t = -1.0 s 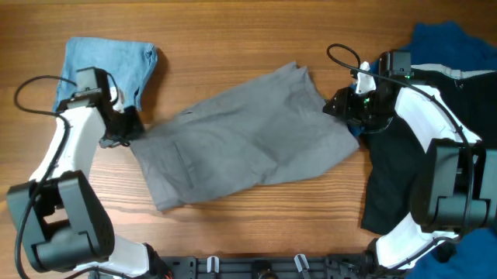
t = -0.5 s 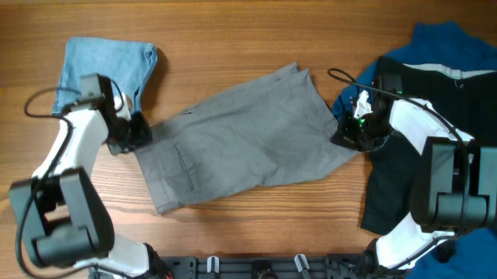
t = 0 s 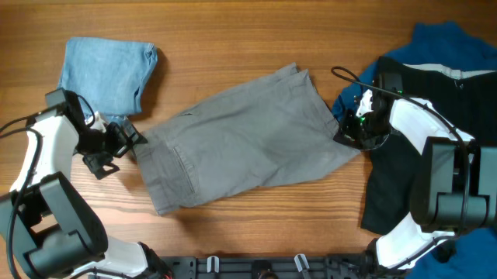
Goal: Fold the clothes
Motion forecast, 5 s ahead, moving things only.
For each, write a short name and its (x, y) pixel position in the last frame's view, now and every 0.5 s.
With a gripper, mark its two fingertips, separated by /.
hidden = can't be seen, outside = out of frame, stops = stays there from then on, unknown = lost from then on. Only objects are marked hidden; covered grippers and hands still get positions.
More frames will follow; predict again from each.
grey shorts: (245, 139) (228, 140) (204, 142) (230, 148) (231, 145) (237, 143) (245, 130) (253, 113) (255, 108) (254, 98) (165, 66)
robot's left gripper: (122, 167)/(148, 143) (164, 179)/(165, 179) (168, 98)/(168, 98) (247, 143)/(269, 140) (186, 92)/(192, 90) (202, 150)/(210, 149) (199, 137)/(203, 136) (198, 111)/(199, 110) (189, 127)/(216, 111) (247, 104)/(251, 100) (166, 32)/(167, 30)
robot's right gripper: (336, 138)/(338, 140) (337, 135)/(341, 137) (345, 108)/(351, 111) (342, 104)/(354, 111) (273, 109)/(278, 109) (287, 140)/(288, 140) (299, 110)/(301, 110) (290, 83)/(298, 81) (288, 115)/(289, 115) (289, 117)/(289, 117) (304, 75)/(304, 75)

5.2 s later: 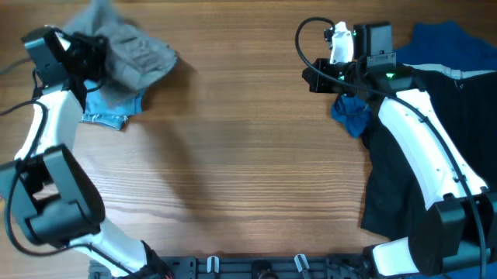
grey shorts: (123, 51) (115, 62) (109, 71) stops
robot's left gripper: (107, 40)/(107, 38) (72, 106)/(81, 75) (91, 98)/(93, 94) (48, 109)/(83, 101) (70, 122)/(128, 127) (70, 123)/(128, 128) (71, 123)/(128, 128) (71, 123)/(128, 128) (82, 135)/(141, 145) (138, 144)/(180, 155) (146, 146)/(184, 156)
robot's right gripper: (304, 74)/(304, 74) (306, 73)/(307, 73) (309, 73)/(309, 73) (339, 57)/(342, 56) (377, 194)/(429, 173) (375, 222)/(426, 210) (368, 145)/(416, 143) (352, 141)/(387, 143) stops

